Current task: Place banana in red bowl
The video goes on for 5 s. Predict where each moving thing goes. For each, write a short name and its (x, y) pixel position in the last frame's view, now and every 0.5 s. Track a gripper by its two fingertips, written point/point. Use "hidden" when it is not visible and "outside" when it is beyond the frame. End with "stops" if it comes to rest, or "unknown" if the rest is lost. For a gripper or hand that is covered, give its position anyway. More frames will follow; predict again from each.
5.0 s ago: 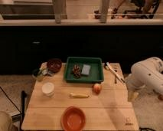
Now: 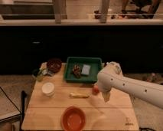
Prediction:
robot's right gripper: (106, 102)/(96, 86) (105, 102)/(94, 87) (102, 102)/(92, 87) (100, 102)/(89, 87) (97, 101)/(86, 87) (94, 101)/(84, 88) (92, 102)/(81, 89) (91, 102)/(80, 89) stops

